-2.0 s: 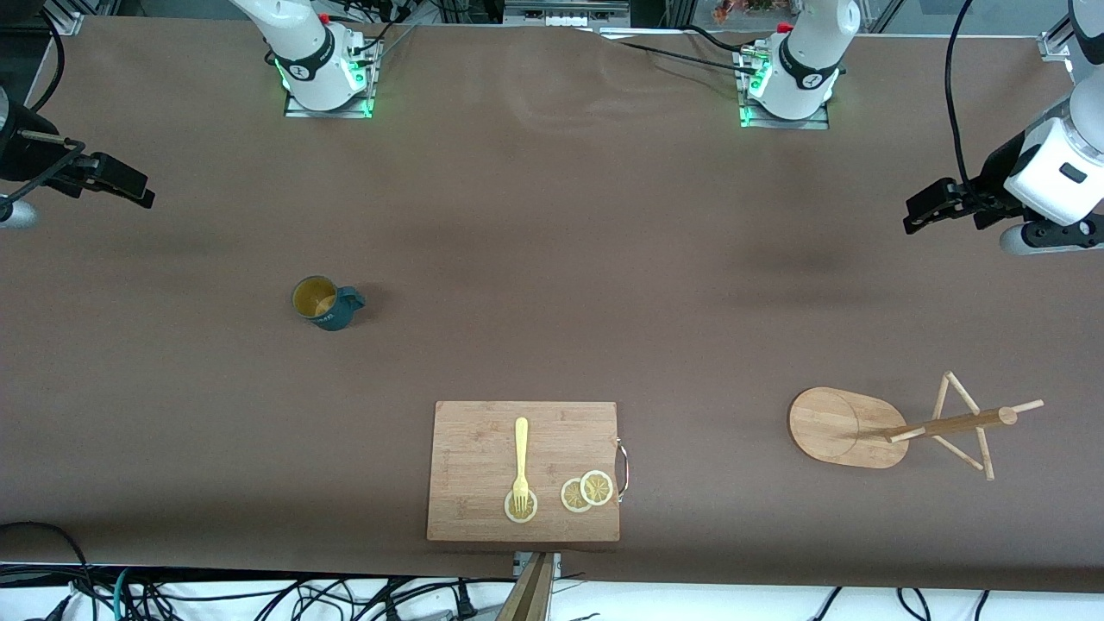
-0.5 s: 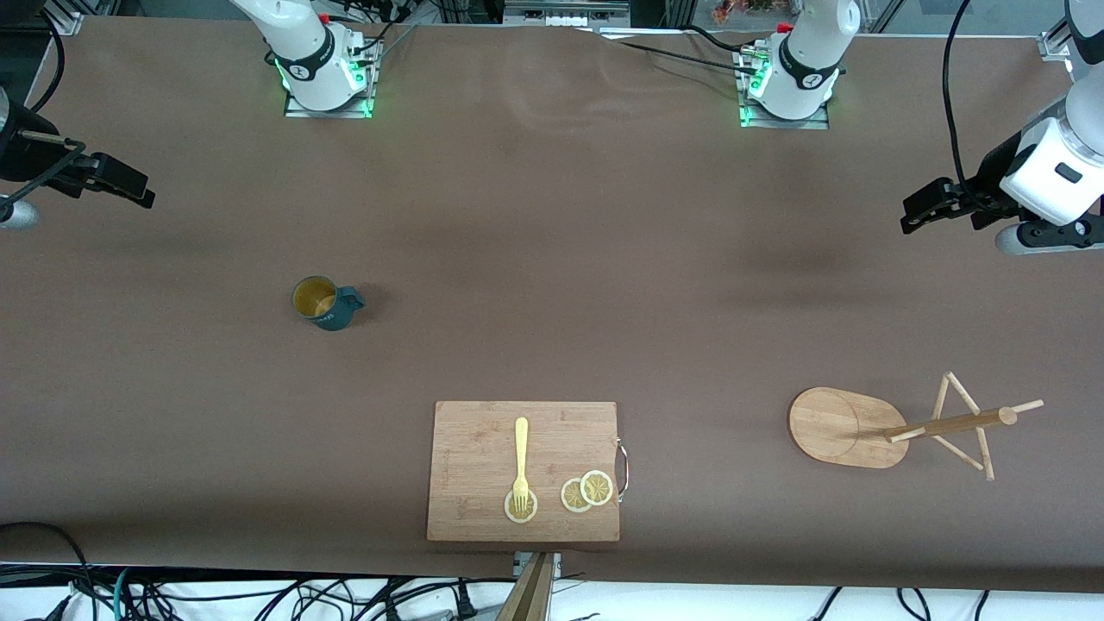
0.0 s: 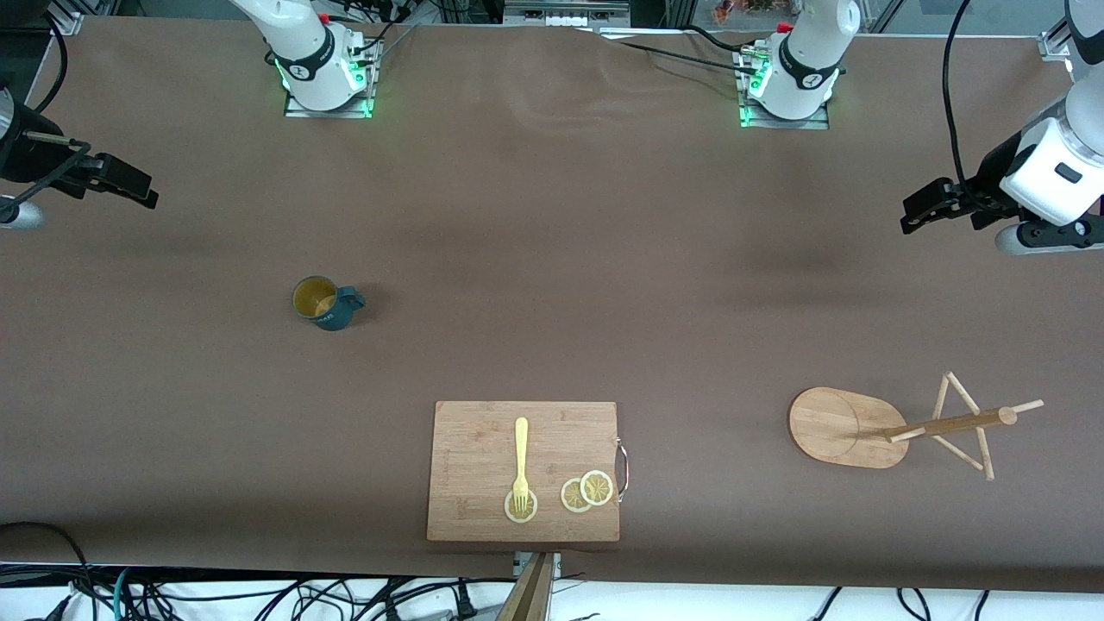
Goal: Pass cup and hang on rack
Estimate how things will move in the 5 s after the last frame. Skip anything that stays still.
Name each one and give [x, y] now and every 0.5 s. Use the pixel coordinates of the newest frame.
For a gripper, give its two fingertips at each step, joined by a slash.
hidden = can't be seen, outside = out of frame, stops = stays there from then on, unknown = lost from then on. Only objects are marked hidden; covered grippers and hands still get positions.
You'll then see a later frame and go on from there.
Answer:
teal cup with yellow interior: [326, 304] [326, 304] [326, 304] [326, 304] [326, 304] [327, 304] [329, 304] [359, 303] [467, 296] [599, 285] [614, 288]
robot's right gripper: [86, 192]/[152, 202] [87, 193]/[153, 202] [121, 212]/[184, 219] [209, 283]/[262, 286] [263, 288]/[310, 289] [278, 293]/[314, 292] [303, 303]/[305, 303] [312, 304]/[315, 304] [454, 293]/[456, 293] [574, 279]/[576, 279] [586, 279]/[607, 283]

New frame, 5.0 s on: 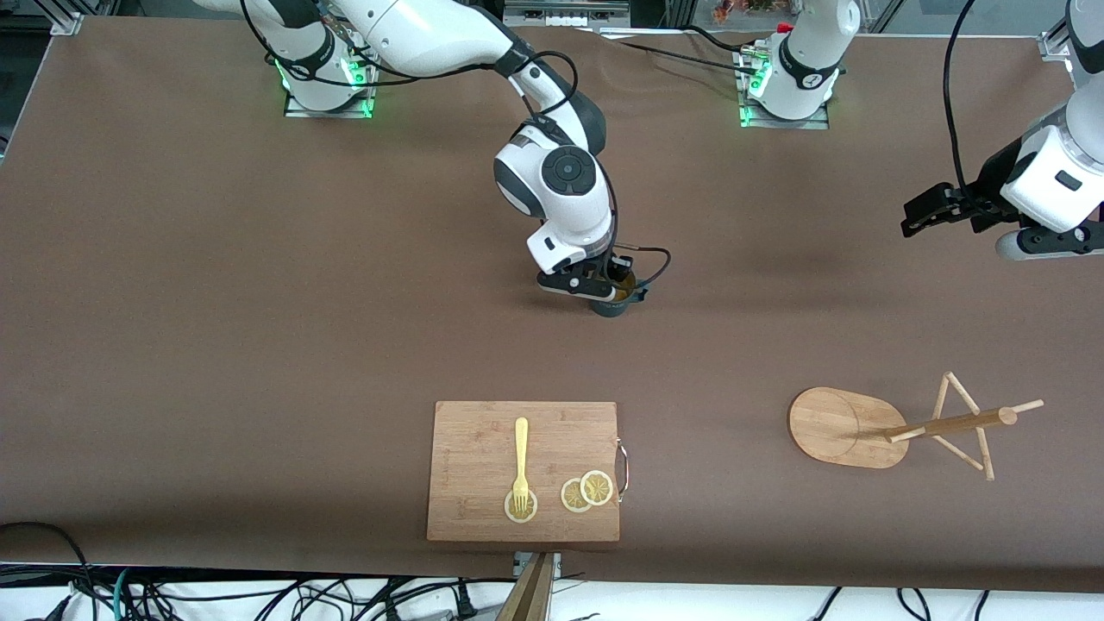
robot's left gripper: [906, 230]/[969, 225] [905, 233]/[968, 229] [876, 257]/[935, 255] [859, 233]/[919, 234] [841, 251]/[898, 252] [778, 285]/[816, 296] [743, 285]/[763, 318] [704, 277]/[709, 321] [673, 275]/[675, 320] [652, 272]/[655, 316] [626, 269]/[629, 313]
robot's right gripper: [586, 279]/[606, 283] [522, 271]/[572, 285] [334, 260]/[396, 275] [153, 241]/[218, 247] [112, 229]/[174, 229] [84, 192]/[150, 194] [64, 197]/[131, 202] [73, 188]/[140, 192] [83, 190]/[150, 193] stops

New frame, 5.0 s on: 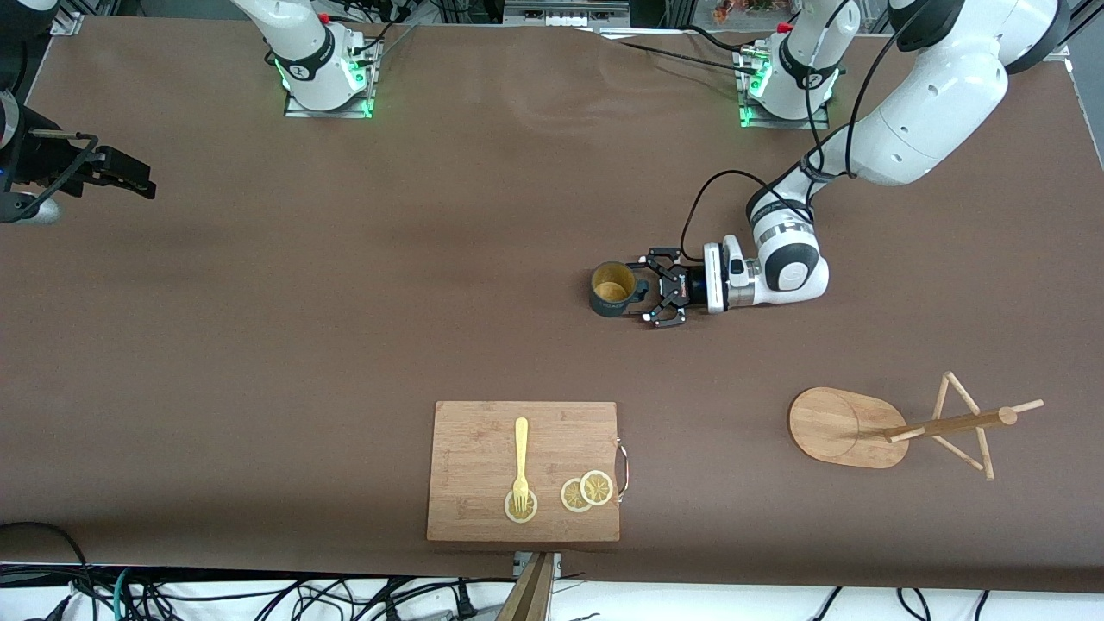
teal cup with yellow interior: [614, 288] [607, 299] [660, 328] [760, 327] [842, 297] [892, 298] [919, 320] [943, 342] [949, 361] [943, 374] [948, 381]
robot's left gripper: [627, 269]/[630, 313] [628, 290]/[629, 307] [678, 321]/[681, 331] [774, 319]/[773, 329] [883, 289]/[876, 300] [897, 278]/[887, 286] [928, 302]/[914, 305] [963, 333]/[947, 334] [964, 352]/[948, 352] [959, 362]/[945, 363] [965, 371]/[951, 371]

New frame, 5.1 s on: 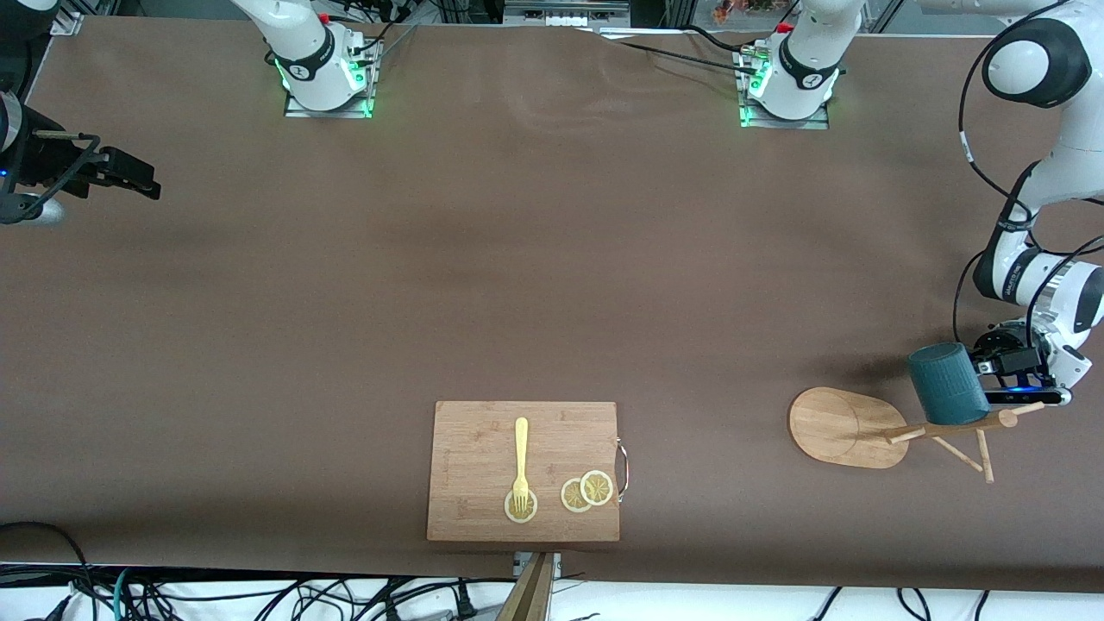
robot's left gripper: [966, 371]/[952, 372] [969, 372]/[955, 373] [992, 375]/[951, 377] [1005, 362]/[950, 370] [995, 333]/[954, 345] [1011, 313]/[980, 328] [1039, 289]/[1020, 313] [1025, 260]/[1039, 292] [997, 213]/[1052, 236] [945, 197]/[1011, 204] [921, 195]/[985, 200]

